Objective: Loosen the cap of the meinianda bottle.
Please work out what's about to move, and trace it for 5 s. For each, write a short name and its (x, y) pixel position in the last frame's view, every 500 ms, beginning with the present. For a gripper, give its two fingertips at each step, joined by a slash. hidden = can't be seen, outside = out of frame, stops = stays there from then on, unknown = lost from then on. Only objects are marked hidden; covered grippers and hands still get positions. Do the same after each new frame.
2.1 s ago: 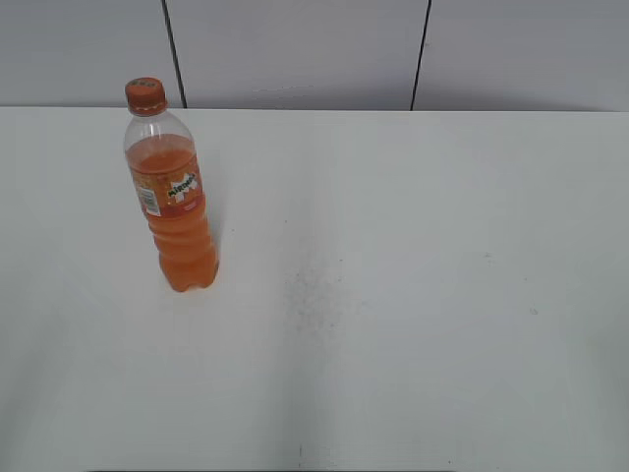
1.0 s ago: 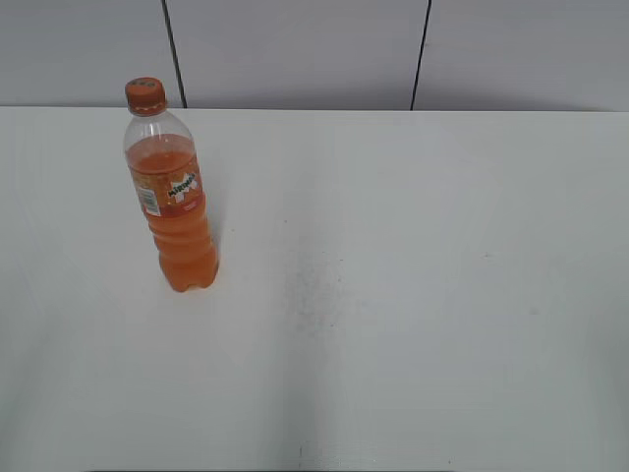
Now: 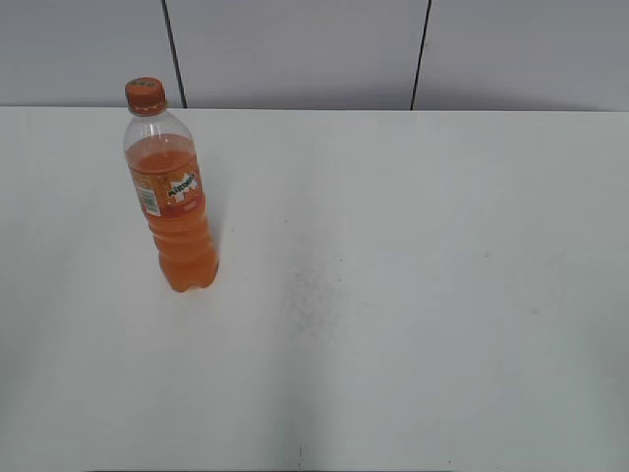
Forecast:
orange Mirinda soda bottle: (171, 191) (171, 191) (171, 191) (171, 191) (171, 191) (171, 191) (171, 191) (193, 188) (253, 181) (313, 178) (357, 199)
robot's left gripper: outside outside outside/(26, 169) (67, 174)/(106, 204) (124, 195)/(135, 234) (139, 213)/(147, 249) (189, 211)/(195, 247) (211, 211)/(215, 236) (236, 209)/(241, 233) (359, 207)/(365, 237) (387, 230)/(394, 260)

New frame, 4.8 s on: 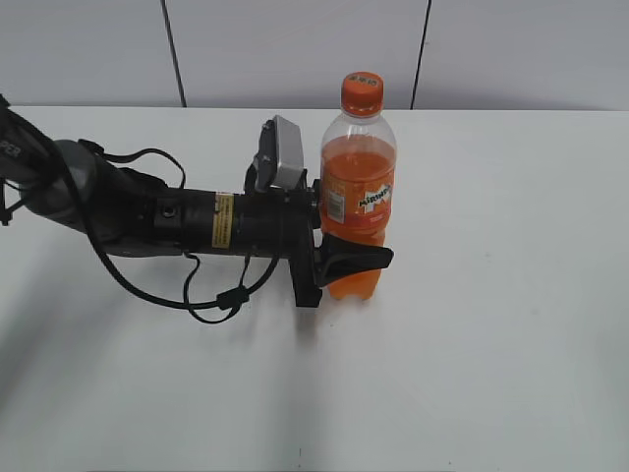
orange Mirinda soda bottle: (357, 192) (358, 214) stops
robot's left gripper: (388, 222)/(395, 253) (386, 241)/(393, 272) stops
robot's right gripper: outside outside outside outside outside outside outside (585, 42)/outside (432, 34)/(496, 54) (326, 72)/(393, 90) (320, 88)/(387, 104)

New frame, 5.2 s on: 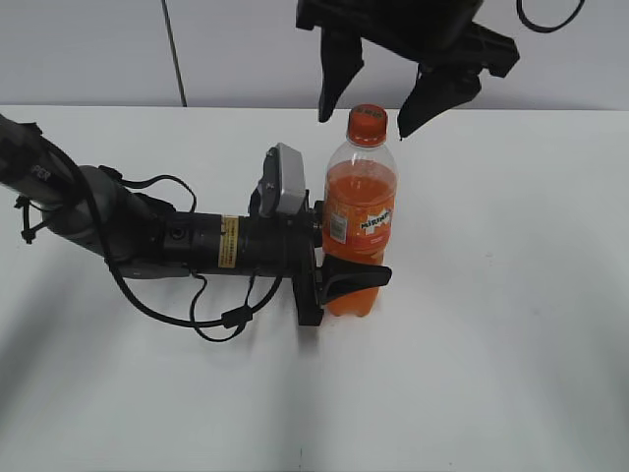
robot's right gripper: (325, 117)/(392, 130) (333, 119)/(385, 129) (342, 121)/(379, 128) (344, 121)/(380, 127) (343, 120)/(387, 127) (343, 119)/(387, 127) (343, 120)/(387, 126) (342, 123)/(386, 126) (342, 129)/(386, 132) (337, 130)/(378, 132) (341, 132)/(376, 134)

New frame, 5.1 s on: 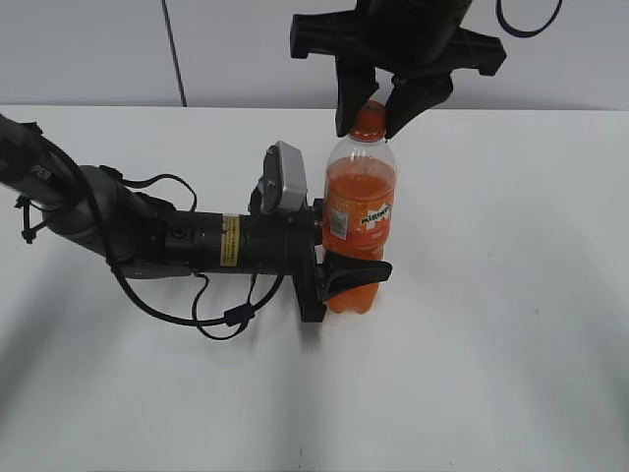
robot's right gripper: (341, 132)/(376, 134) (341, 133)/(374, 129) (342, 139)/(364, 125) (346, 142)/(357, 121) (348, 147)/(346, 122) (351, 149)/(339, 123) (347, 150)/(334, 124) (340, 149)/(328, 116) (314, 108)/(323, 74) (340, 79)/(380, 66) (341, 88)/(387, 83)

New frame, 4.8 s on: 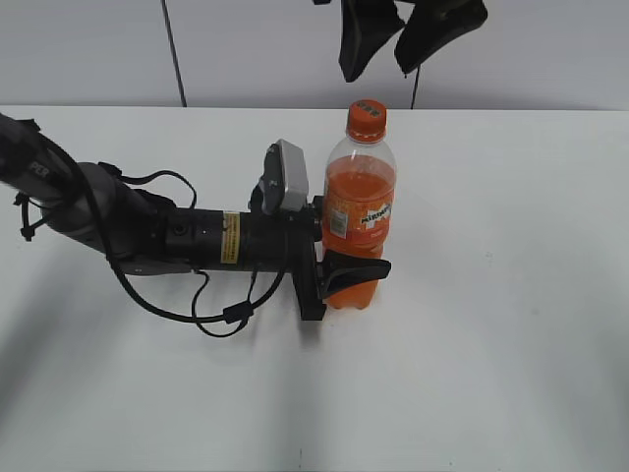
robot's right gripper: (348, 76)/(394, 70) (344, 98)/(389, 93) (345, 125)/(389, 119) (346, 126)/(376, 122) (339, 132)/(363, 121) (347, 139)/(354, 116) (357, 143)/(348, 117) (366, 141)/(346, 117) (367, 141)/(347, 117) (364, 145)/(343, 114) (341, 139)/(329, 100)

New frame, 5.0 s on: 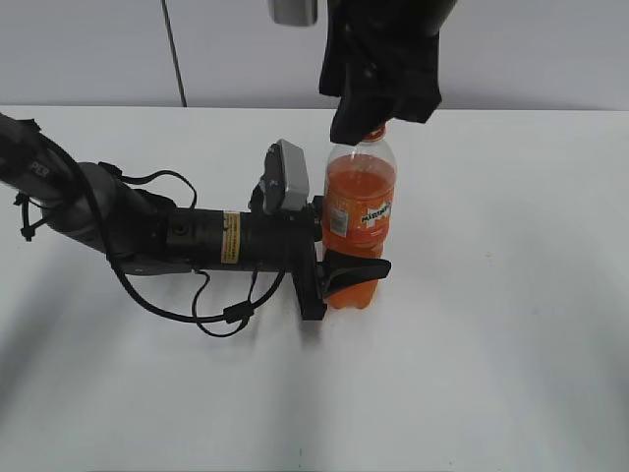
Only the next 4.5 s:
robot's right gripper: (338, 133)/(328, 93) (328, 102)/(366, 87) (328, 88)/(377, 92) (341, 85)/(390, 88) (340, 92)/(388, 94) (337, 106)/(384, 108) (341, 110)/(381, 111) (346, 123)/(380, 123) (345, 130)/(371, 120) (346, 141)/(353, 118)

